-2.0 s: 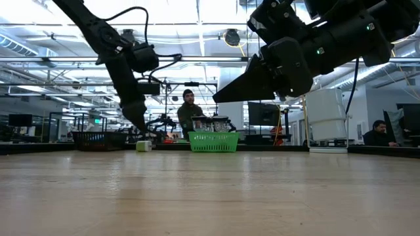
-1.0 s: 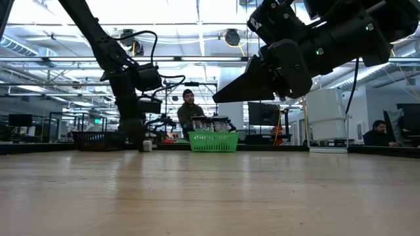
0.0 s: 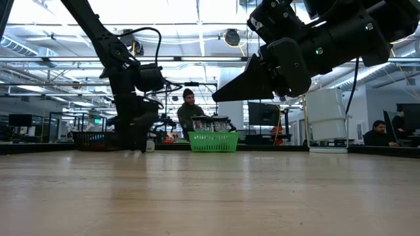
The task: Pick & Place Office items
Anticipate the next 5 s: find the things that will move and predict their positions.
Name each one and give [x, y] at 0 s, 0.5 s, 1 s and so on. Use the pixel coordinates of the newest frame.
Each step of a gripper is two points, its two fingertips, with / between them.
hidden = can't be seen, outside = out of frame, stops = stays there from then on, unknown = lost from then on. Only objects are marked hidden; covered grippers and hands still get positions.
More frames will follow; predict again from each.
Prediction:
small white bottle with green label: [149, 146] [150, 146] [152, 146] [152, 146] [153, 144] [164, 130] [174, 117] [185, 103] [194, 90] stops
robot's left gripper: [134, 153]/[143, 154] [145, 141]/[162, 142] [146, 147]/[164, 148] [149, 148]/[160, 150] [149, 151]/[160, 153] [148, 149]/[155, 152] [157, 137]/[163, 139] [189, 100]/[193, 104] [196, 93]/[198, 97] [195, 95]/[198, 99] [195, 96]/[197, 100]
robot's right gripper: [218, 99]/[218, 99] [218, 99]/[218, 99] [217, 98]/[217, 98] [218, 97]/[218, 97] [218, 97]/[218, 97] [218, 97]/[218, 97] [261, 83]/[261, 83] [258, 87]/[262, 97] [235, 79]/[245, 106] [206, 82]/[218, 108] [186, 84]/[197, 105]

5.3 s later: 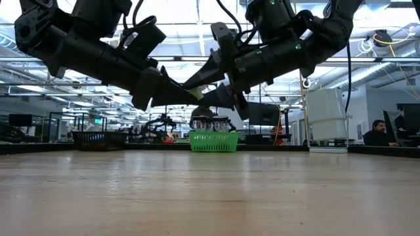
small white bottle with green label: [195, 93] [196, 88] [219, 82] hidden hidden hidden hidden hidden hidden hidden hidden
robot's left gripper: [195, 96]/[198, 100] [193, 91]/[197, 94] [183, 85]/[186, 88] [185, 72]/[185, 72] [173, 90]/[173, 90] [172, 92]/[172, 92] [169, 96]/[169, 96] [164, 94]/[164, 93] [163, 86]/[163, 86] [147, 76]/[147, 76] [129, 71]/[129, 71]
robot's right gripper: [188, 88]/[195, 103] [191, 87]/[196, 99] [195, 78]/[199, 89] [294, 62]/[297, 69] outside outside outside outside [308, 71]/[308, 72] [298, 69]/[298, 69] [305, 74]/[305, 74]

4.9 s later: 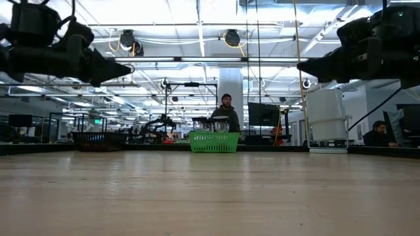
robot's left gripper: [133, 69]/[132, 69] [119, 70]/[119, 70] [111, 69]/[111, 69] stops
robot's right gripper: [303, 76]/[303, 76] [311, 69]/[311, 69] [320, 70]/[320, 70] [316, 77]/[316, 77] [316, 85]/[316, 85] stops

